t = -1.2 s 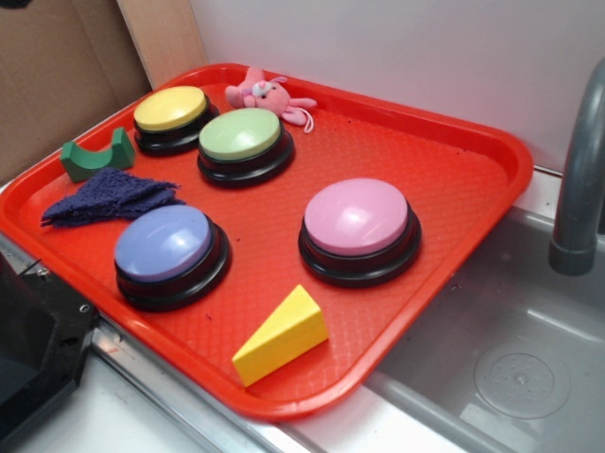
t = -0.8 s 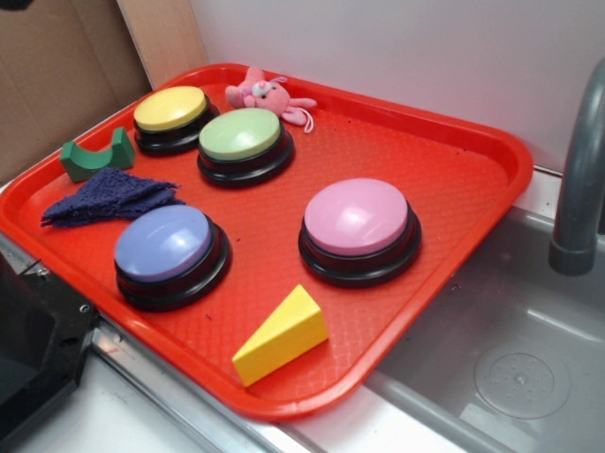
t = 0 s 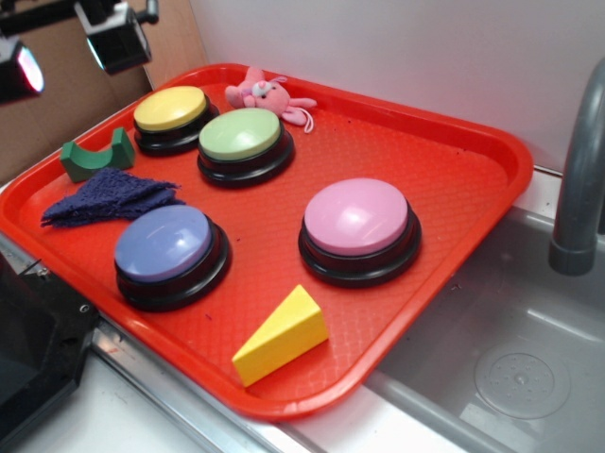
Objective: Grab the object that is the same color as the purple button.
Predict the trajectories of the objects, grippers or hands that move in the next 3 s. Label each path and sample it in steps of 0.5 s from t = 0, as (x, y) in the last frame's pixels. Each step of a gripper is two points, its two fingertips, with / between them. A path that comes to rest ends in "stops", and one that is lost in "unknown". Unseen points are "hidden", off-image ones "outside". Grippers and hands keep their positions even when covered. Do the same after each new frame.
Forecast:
dark purple cloth: (112, 199) (113, 198) (114, 197) (115, 196) (115, 158) (115, 111) (115, 64)
robot's right gripper: (45, 93)/(129, 66) (91, 168)/(153, 124) (105, 215)/(149, 171) (116, 224)/(155, 183) (121, 206)/(150, 181) (119, 127)/(152, 116) (138, 78)/(173, 75)

